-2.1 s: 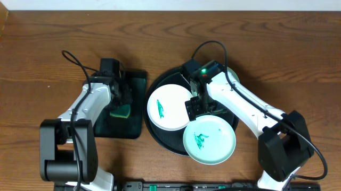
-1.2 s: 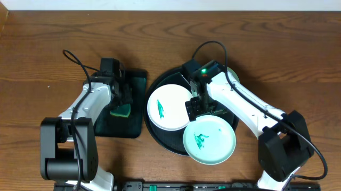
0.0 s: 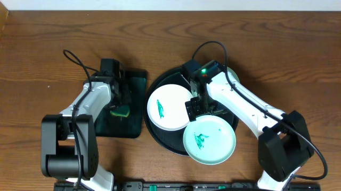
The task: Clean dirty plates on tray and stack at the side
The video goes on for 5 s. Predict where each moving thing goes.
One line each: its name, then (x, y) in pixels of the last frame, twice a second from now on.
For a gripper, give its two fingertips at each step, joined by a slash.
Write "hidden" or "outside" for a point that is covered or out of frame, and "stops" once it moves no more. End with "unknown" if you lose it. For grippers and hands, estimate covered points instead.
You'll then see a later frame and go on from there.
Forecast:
green sponge: (120, 104) (115, 106) (111, 103) (111, 103) (111, 103) (111, 103) (111, 102) (115, 102) (120, 102) (126, 102) (136, 102)
robot's left gripper: (121, 99)/(123, 99) (115, 100)/(116, 100) (108, 98)/(109, 97) (108, 98)/(109, 97) (108, 98)/(109, 97) (108, 97)/(109, 96) (108, 96)/(109, 96) (108, 96)/(109, 96) (109, 96)/(111, 96) (136, 97)/(137, 97) (150, 97)/(152, 96)
robot's right gripper: (196, 119)/(222, 113) (195, 118)/(221, 111) (194, 113)/(220, 109) (194, 117)/(218, 113) (194, 116)/(219, 112) (179, 113)/(197, 112) (181, 109)/(197, 109) (186, 111)/(196, 112) (192, 108)/(192, 108) (192, 108)/(192, 108) (195, 111)/(195, 111)

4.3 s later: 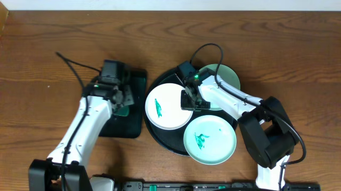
green sponge: (123, 102) (132, 102) (141, 102) (151, 101) (151, 101) (151, 101) (151, 100) (157, 101) (163, 102) (169, 103) (170, 106)
dark rectangular tray: (121, 103) (122, 100) (122, 97) (123, 94) (123, 95) (122, 96) stops
mint green plate: (216, 87) (218, 88) (220, 89) (221, 91) (220, 90) (220, 90) (219, 89) (220, 91) (222, 92) (223, 93) (221, 91)
robot's left gripper: (121, 96)/(122, 96) (148, 98)/(149, 98) (151, 96)/(152, 96) (150, 96)/(152, 96) (148, 97)/(149, 96) (147, 96)/(148, 95) (151, 93)/(152, 93) (160, 98)/(161, 98) (169, 97)/(170, 97) (172, 100)/(174, 100) (168, 106)/(170, 106)

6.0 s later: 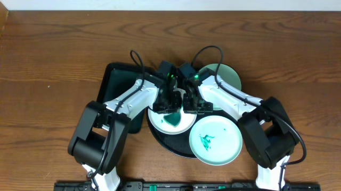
green sponge: (173, 111) (168, 108) (161, 107) (163, 106) (173, 111) (165, 111) (167, 105) (167, 101) (150, 94) (126, 91) (113, 95)
dark rectangular tray: (123, 98) (122, 98) (121, 98) (121, 98) (121, 98) (121, 98) (121, 98) (121, 98) (120, 98) (120, 98) (116, 98)
mint green plate: (216, 140) (215, 140) (213, 139) (213, 141) (215, 141) (215, 141) (209, 144) (209, 143) (212, 142) stops
mint green plate: (217, 87) (217, 87) (215, 86) (218, 88) (218, 87) (218, 87) (223, 92) (223, 92) (222, 89) stops
robot's left gripper: (175, 109)/(176, 109) (164, 103)/(165, 103) (155, 102)/(156, 102) (165, 103)/(167, 103) (180, 109)/(181, 109) (162, 109)/(164, 109) (166, 100)/(167, 100) (172, 98)/(173, 98) (156, 86)/(158, 87) (113, 80)/(114, 80) (119, 95)/(120, 94)

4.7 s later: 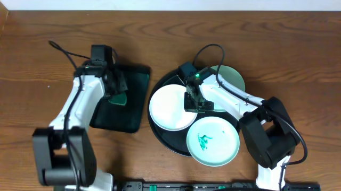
green sponge: (118, 92) (109, 98) (104, 101) (111, 100) (116, 100) stops
dark rectangular tray: (120, 98) (113, 99) (108, 99) stops
white plate: (173, 107) (173, 107) (173, 107) (173, 108) (173, 109) (178, 105) (181, 98) (182, 90) (193, 83) (194, 85) (189, 92)
mint green plate: (213, 141) (213, 141) (213, 141) (215, 139) (220, 132) stops
mint green plate: (221, 89) (221, 89) (221, 89) (219, 87) (211, 80) stops
robot's left gripper: (117, 86)/(118, 86) (114, 95)/(115, 95) (99, 98)/(101, 97) (108, 94)/(112, 92) (106, 93)/(110, 91) stops
robot's right gripper: (198, 110)/(198, 110) (198, 110)/(198, 110) (198, 110)/(198, 110) (197, 109)/(197, 109) (194, 100)/(194, 100) (200, 92)/(200, 92) (199, 82)/(199, 82) (192, 76)/(192, 76) (180, 75)/(180, 75) (177, 80)/(177, 80) (191, 88)/(213, 80)

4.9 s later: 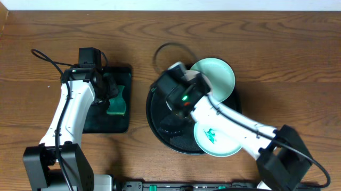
white plate: (189, 91) (189, 93) (189, 94) (189, 94) (188, 94) (182, 89) (180, 82) (176, 78) (179, 79) (180, 80) (189, 72)
robot's right gripper: (185, 89)/(205, 78) (210, 83)/(225, 87) (204, 82)/(218, 84) (202, 87)/(213, 87) (204, 88)/(210, 87) (205, 86)/(205, 86) (197, 73)/(197, 73) (186, 66)/(186, 66) (185, 70)/(185, 70) (185, 70)/(185, 70) (188, 76)/(188, 76)

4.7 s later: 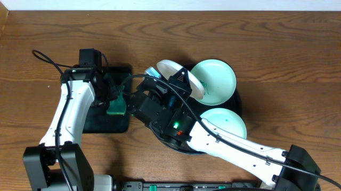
white plate: (181, 80) (193, 68) (237, 54) (280, 63) (290, 74) stops
mint green plate: (212, 82) (212, 82) (212, 82) (212, 82) (212, 82) (212, 82) (212, 82) (212, 82) (208, 84) (201, 87) (195, 90)
robot's right gripper: (184, 70)/(184, 70) (198, 73)/(198, 73) (266, 54)/(266, 54) (309, 78)/(309, 78) (304, 88)/(310, 96) (287, 64)/(305, 75) (236, 71)/(250, 74) (231, 71)/(238, 72) (226, 71)/(226, 71) (215, 84)/(215, 84) (215, 86)/(215, 86)

